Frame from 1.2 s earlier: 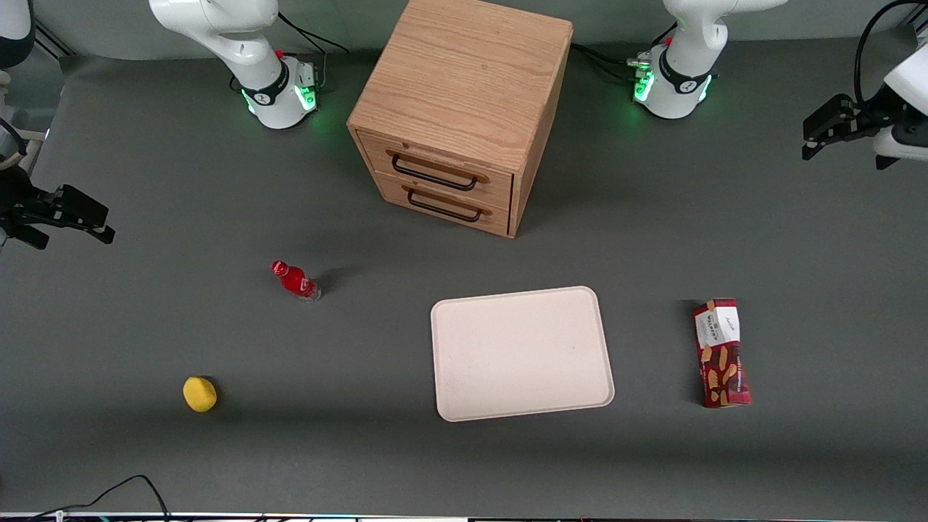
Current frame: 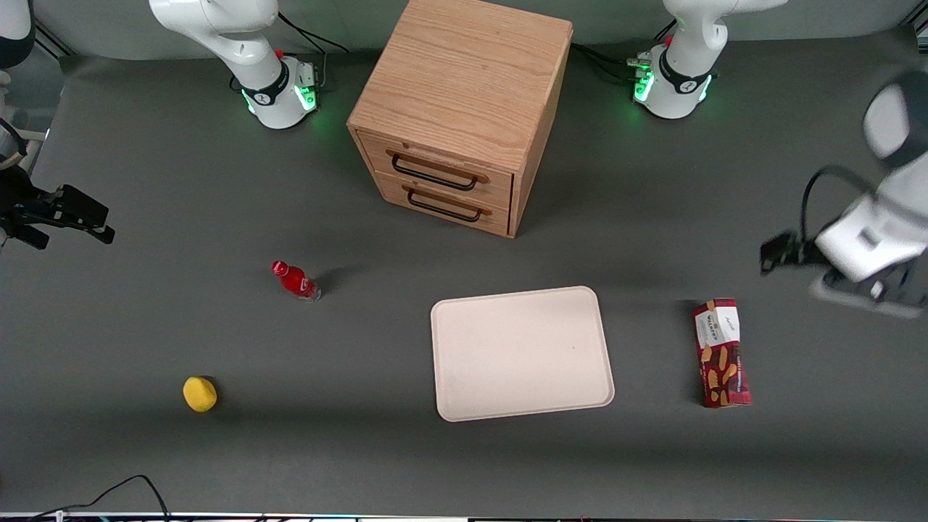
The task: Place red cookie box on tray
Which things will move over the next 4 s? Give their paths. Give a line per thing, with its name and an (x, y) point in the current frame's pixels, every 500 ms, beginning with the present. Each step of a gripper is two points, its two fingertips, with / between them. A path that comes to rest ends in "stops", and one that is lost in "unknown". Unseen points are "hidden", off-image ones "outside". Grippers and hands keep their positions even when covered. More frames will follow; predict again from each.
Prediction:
red cookie box: (721, 352) (721, 352) (721, 353) (720, 354) (655, 336) (590, 319) (581, 324) (578, 332) (576, 340)
right gripper: (763, 270)/(766, 255) (721, 333)/(742, 325) (702, 358)/(737, 354) (699, 360)/(736, 355) (634, 345)/(671, 339) (569, 331)/(606, 324) (565, 335)/(601, 329) (568, 342)/(602, 336) (571, 349)/(604, 344)

